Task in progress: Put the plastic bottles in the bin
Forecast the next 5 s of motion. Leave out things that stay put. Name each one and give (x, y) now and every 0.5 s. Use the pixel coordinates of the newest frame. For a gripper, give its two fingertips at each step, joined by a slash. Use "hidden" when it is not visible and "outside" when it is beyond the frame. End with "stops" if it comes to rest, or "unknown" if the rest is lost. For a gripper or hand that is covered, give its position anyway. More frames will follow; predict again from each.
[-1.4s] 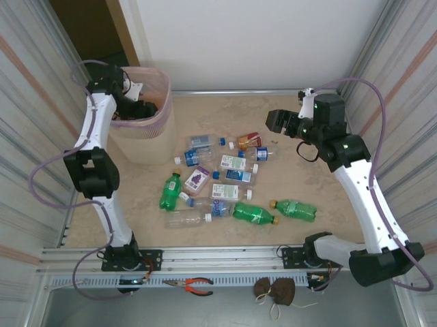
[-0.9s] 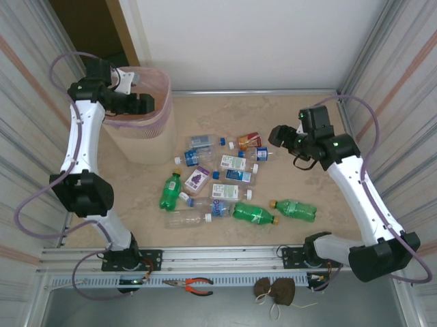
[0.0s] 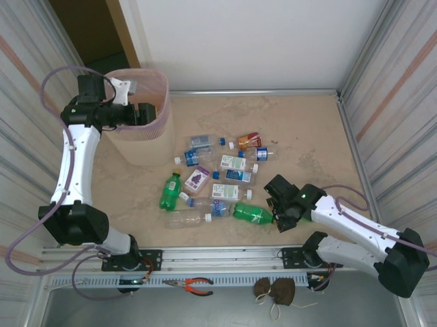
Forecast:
green bottle with yellow cap: (254, 214) (255, 213) (255, 213) (255, 211) (254, 185) (252, 159) (248, 152) (244, 146) (243, 145) (216, 120) (163, 87)
robot's left gripper: (141, 113)/(156, 113) (142, 112)/(157, 112) (141, 112)/(156, 112) (140, 110)/(156, 111) (159, 101)/(171, 107) (207, 121)/(214, 137) (240, 137)/(247, 155) (248, 140)/(255, 155) (249, 141)/(255, 154) (228, 125)/(236, 135) (162, 83)/(173, 86)
robot's right gripper: (272, 207)/(279, 223) (271, 211)/(276, 225) (271, 211)/(273, 219) (275, 203)/(277, 211) (276, 162)/(281, 167) (267, 135)/(273, 136) (256, 121)/(262, 121) (255, 120)/(261, 120) (254, 120)/(262, 120) (260, 117)/(276, 118) (265, 119)/(282, 120)

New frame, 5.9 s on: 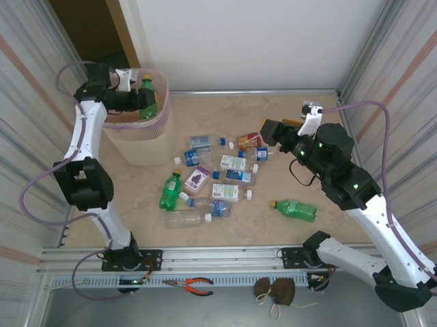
green bottle with yellow cap: (147, 100) (156, 110) hidden hidden hidden hidden hidden hidden hidden hidden hidden
green bottle with yellow cap: (295, 209) (295, 209) (295, 209) (295, 209) (295, 209) (295, 209) (295, 209) (295, 209) (296, 207) (299, 200) (294, 176)
robot's left gripper: (148, 102)/(157, 99) (158, 121)/(166, 119) (157, 122)/(169, 120) (153, 125)/(167, 124) (145, 109)/(161, 108) (146, 110)/(161, 111) (147, 107)/(162, 109) (144, 102)/(159, 105) (141, 99)/(157, 102) (149, 96)/(165, 101) (182, 99)/(195, 111)
robot's right gripper: (265, 120)/(283, 121) (264, 120)/(282, 121) (266, 119)/(283, 121) (270, 130)/(289, 136) (282, 151)/(301, 162) (298, 189)/(310, 210) (298, 198)/(301, 224) (303, 201)/(303, 223) (305, 207)/(306, 222) (311, 194)/(314, 209) (301, 157)/(311, 166)

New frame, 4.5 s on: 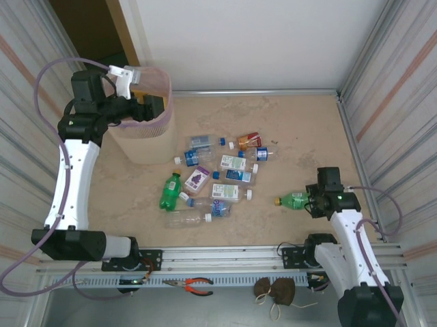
green bottle with yellow cap: (299, 200) (294, 176) (274, 160) (254, 144) (245, 137) (243, 136) (209, 113) (155, 78) (126, 87) (124, 102) (129, 111)
robot's left gripper: (150, 96)/(166, 101) (184, 99)/(196, 112) (220, 120)/(225, 138) (243, 138)/(245, 159) (248, 144)/(250, 161) (248, 145)/(250, 160) (225, 124)/(231, 137) (151, 81)/(165, 85) (120, 91)/(135, 92) (116, 109)/(131, 111) (123, 130)/(137, 131)
robot's right gripper: (311, 192)/(315, 207) (300, 155)/(310, 164) (268, 145)/(278, 139) (242, 138)/(250, 123) (235, 135)/(243, 120) (234, 135)/(244, 119) (248, 129)/(269, 109) (254, 126)/(277, 109) (252, 128)/(275, 111) (251, 131)/(273, 116) (251, 133)/(273, 119)

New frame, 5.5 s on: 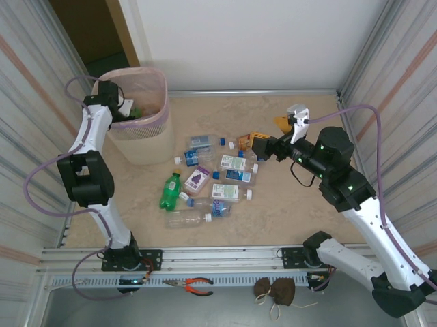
clear Pepsi bottle with blue label: (259, 154) (259, 154) (259, 154) (259, 154) (259, 154) (259, 155) (261, 149) (262, 143) (259, 137) (256, 130) (246, 134)
robot's left gripper: (125, 132)/(141, 132) (124, 124)/(142, 124) (126, 109)/(144, 108) (132, 101)/(148, 101) (137, 101)/(151, 100) (138, 100)/(152, 100) (138, 100)/(152, 100) (149, 98)/(163, 100) (178, 99)/(190, 105) (215, 112)/(222, 126) (240, 128)/(241, 147)
robot's right gripper: (253, 133)/(275, 120) (256, 131)/(279, 121) (274, 121)/(291, 131) (282, 138)/(288, 158) (271, 143)/(274, 162) (269, 150)/(270, 164) (270, 150)/(271, 162) (276, 135)/(279, 149) (273, 123)/(283, 131) (261, 115)/(271, 113) (244, 128)/(251, 115)

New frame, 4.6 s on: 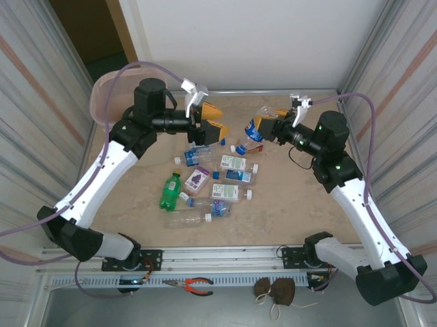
clear Pepsi bottle with blue label: (255, 129) (245, 134) (241, 134) (229, 125) (203, 103) hidden hidden hidden hidden hidden hidden
robot's left gripper: (222, 115)/(227, 130) (243, 130)/(243, 150) (246, 140)/(246, 153) (245, 139)/(245, 152) (212, 107)/(218, 117) (136, 74)/(146, 75) (133, 95)/(142, 92) (141, 123)/(151, 120) (139, 125)/(153, 121) (135, 115)/(149, 111) (132, 108)/(147, 104)
robot's right gripper: (257, 117)/(266, 113) (242, 129)/(249, 116) (238, 129)/(245, 117) (238, 129)/(250, 113) (256, 123)/(275, 108) (256, 121)/(276, 108) (255, 121)/(275, 108) (255, 122)/(275, 109) (255, 123)/(275, 110) (255, 120)/(276, 113) (264, 119)/(284, 126)

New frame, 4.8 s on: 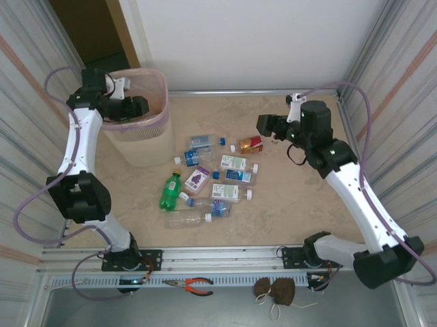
bottle with red and gold label: (249, 145) (249, 145) (249, 145) (249, 145) (251, 144) (255, 138) (257, 122) (252, 126) (246, 130) (244, 133) (243, 134)
robot's left gripper: (134, 112)/(148, 108) (132, 106)/(146, 103) (134, 108)/(148, 105) (137, 108)/(151, 105) (137, 108)/(151, 105) (136, 102)/(150, 101) (160, 89)/(173, 98) (201, 103)/(208, 121) (236, 123)/(236, 146) (244, 133)/(241, 152) (244, 135)/(241, 151)
robot's right gripper: (261, 118)/(281, 118) (269, 119)/(283, 136) (260, 126)/(269, 145) (254, 136)/(260, 152) (253, 141)/(257, 152) (263, 130)/(267, 142) (259, 106)/(268, 113) (255, 110)/(263, 104) (241, 133)/(245, 116) (238, 139)/(241, 121) (238, 139)/(241, 122)

